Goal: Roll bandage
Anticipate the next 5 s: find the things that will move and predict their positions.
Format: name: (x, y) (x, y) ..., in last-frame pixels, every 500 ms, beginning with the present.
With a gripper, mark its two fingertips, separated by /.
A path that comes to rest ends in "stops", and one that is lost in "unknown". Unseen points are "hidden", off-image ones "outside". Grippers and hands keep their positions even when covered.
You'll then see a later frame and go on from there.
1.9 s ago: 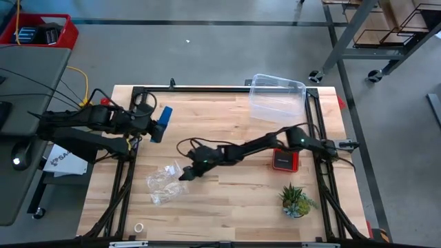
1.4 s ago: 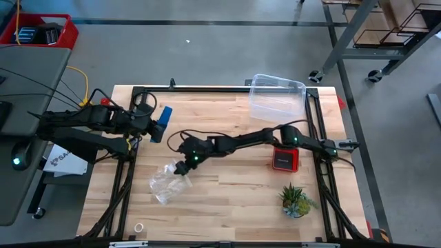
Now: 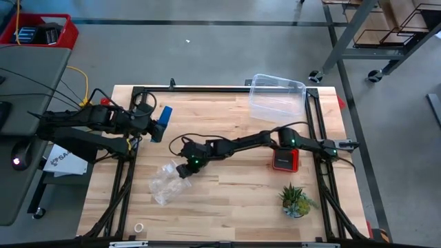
blue bandage: (161, 125) (181, 114) (191, 108) (183, 108) (187, 106) (193, 107) (196, 118) (197, 115) (199, 118) (199, 116) (200, 126)
clear plastic bag: (170, 183) (189, 155) (201, 134) (199, 125) (192, 137) (193, 140) (196, 140) (194, 142) (191, 150) (192, 152) (189, 157)
robot's left gripper: (164, 125)/(165, 125) (174, 125)/(175, 126) (203, 115)/(203, 116) (189, 113)/(190, 114) (192, 107)/(192, 108) (197, 107)/(197, 108) (200, 119)/(200, 120) (200, 114)/(201, 115) (203, 123)/(203, 124) (203, 117)/(203, 118) (208, 127)/(208, 128)
robot's right gripper: (180, 176)/(181, 175) (196, 160)/(196, 160) (207, 153)/(207, 153) (211, 138)/(211, 138) (202, 134)/(202, 134) (199, 139)/(199, 139) (202, 139)/(202, 139) (201, 139)/(201, 139) stops

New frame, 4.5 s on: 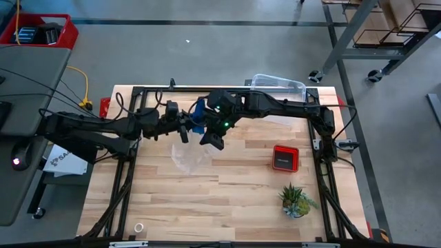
blue bandage: (199, 116) (200, 126) (200, 128) (200, 127) (197, 116) (195, 109) (195, 110) (192, 117) (189, 118) (195, 117) (197, 120)
clear plastic bag: (192, 152) (189, 157) (196, 156) (200, 153) (201, 142) (203, 130) (204, 117) (198, 117) (200, 119) (205, 120) (208, 122)
robot's left gripper: (203, 117)/(203, 118) (208, 127)/(208, 128) (206, 131)/(206, 131) (203, 131)/(203, 132) (201, 121)/(201, 121) (199, 117)/(199, 116) (199, 109)/(199, 108) (198, 120)/(198, 119) (195, 120)/(193, 120) (197, 116)/(195, 116) (204, 120)/(199, 121)
robot's right gripper: (201, 143)/(201, 143) (199, 142)/(199, 142) (204, 135)/(204, 135) (202, 129)/(202, 129) (201, 115)/(201, 115) (199, 96)/(199, 96) (198, 95)/(198, 95) (195, 98)/(195, 98) (199, 103)/(199, 103) (200, 112)/(200, 112) (203, 117)/(203, 117)

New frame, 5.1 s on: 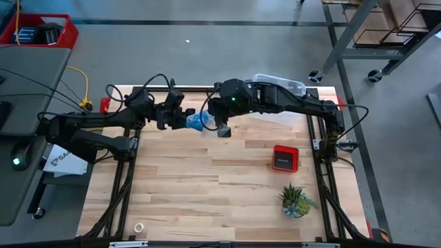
blue bandage: (198, 121) (198, 133) (197, 130) (195, 126) (193, 118) (189, 93) (193, 86) (195, 86) (194, 88) (193, 89) (188, 88)
clear plastic bag: (208, 123) (205, 134) (203, 133) (200, 133) (197, 128) (191, 100) (194, 90) (196, 89) (194, 91) (193, 92) (189, 93)
robot's left gripper: (204, 121)/(199, 123) (201, 134)/(198, 135) (200, 126)/(200, 130) (196, 118)/(197, 126) (187, 107)/(188, 118) (162, 84)/(167, 94) (173, 90)/(182, 97) (178, 81)/(189, 87) (182, 80)/(193, 86) (182, 84)/(187, 87) (180, 87)/(180, 87)
robot's right gripper: (203, 117)/(203, 117) (207, 121)/(207, 121) (205, 127)/(205, 127) (201, 122)/(201, 122) (201, 110)/(201, 110) (201, 87)/(201, 87) (205, 78)/(205, 78) (207, 82)/(207, 82) (203, 86)/(203, 86) stops

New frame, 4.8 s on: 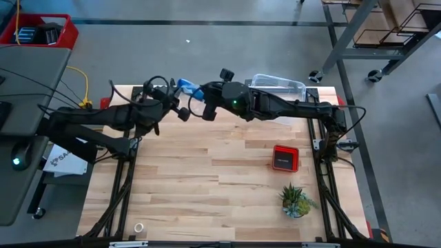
blue bandage: (191, 89) (184, 87) (188, 110) (192, 127) (196, 123) (200, 119) (205, 119) (201, 127) (194, 124) (195, 120) (197, 118)
clear plastic bag: (191, 92) (185, 93) (191, 114) (195, 129) (196, 125) (197, 121) (206, 119) (203, 127) (196, 124) (195, 121) (195, 118)
robot's left gripper: (181, 86)/(181, 86) (174, 84)/(174, 84) (177, 108)/(177, 108) (186, 114)/(186, 114) (191, 108)/(191, 108) (194, 108)/(194, 108) (191, 111)/(191, 111) (190, 118)/(190, 118) (184, 109)/(184, 109) (187, 107)/(187, 107) (188, 101)/(188, 101)
robot's right gripper: (201, 86)/(201, 86) (202, 93)/(203, 91) (204, 107)/(206, 100) (210, 123)/(209, 118) (207, 116)/(208, 111) (208, 120)/(208, 114) (215, 109)/(216, 109) (223, 86)/(223, 86) (225, 109)/(225, 101) (209, 117)/(210, 110) (206, 122)/(207, 114)

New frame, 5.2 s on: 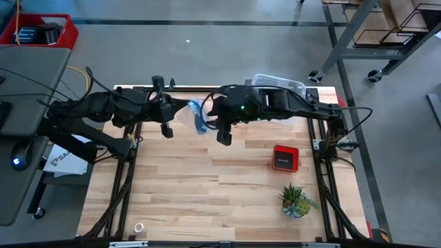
blue bandage: (198, 117) (198, 113) (199, 116) (199, 120) (200, 123) (200, 118) (199, 112) (196, 102) (183, 97) (177, 93) (177, 89)
clear plastic bag: (195, 117) (197, 114) (198, 117) (199, 120) (201, 123) (200, 117) (200, 111) (197, 102) (184, 96) (179, 92) (178, 87)
robot's left gripper: (189, 101)/(189, 101) (188, 100)/(188, 100) (187, 106)/(187, 106) (189, 114)/(189, 115) (187, 112)/(187, 112) (186, 101)/(186, 101) (190, 99)/(190, 99) (185, 91)/(185, 91) (173, 86)/(173, 86) (158, 74)/(158, 74) (156, 74)/(156, 74)
robot's right gripper: (206, 121)/(207, 114) (209, 113)/(209, 113) (213, 105)/(213, 105) (215, 99)/(215, 99) (224, 111)/(224, 111) (215, 126)/(214, 115) (211, 121)/(211, 113) (212, 118)/(214, 110) (209, 109)/(212, 101) (200, 106)/(202, 98) (196, 93)/(199, 85)

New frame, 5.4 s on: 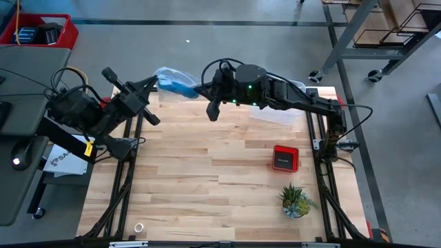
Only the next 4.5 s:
blue bandage: (176, 85) (192, 85) (205, 105) (203, 112) (203, 116) (204, 115) (202, 112) (198, 111) (189, 108) (193, 107)
clear plastic bag: (177, 84) (192, 85) (205, 105) (203, 112) (203, 116) (204, 115) (201, 113) (198, 112) (190, 110) (193, 107)
robot's left gripper: (157, 76)/(157, 76) (153, 75)/(157, 78) (182, 105)/(186, 112) (199, 108)/(202, 115) (198, 103)/(201, 111) (199, 103)/(201, 110) (199, 106)/(199, 107) (200, 112)/(200, 112) (190, 104)/(190, 104) (189, 96)/(190, 98)
robot's right gripper: (195, 88)/(196, 87) (211, 84)/(211, 84) (221, 96)/(221, 96) (213, 107)/(213, 107) (213, 109)/(213, 109) (211, 112)/(211, 112) (209, 117)/(209, 117) (209, 111)/(209, 111) (211, 104)/(211, 104) (208, 104)/(208, 104)

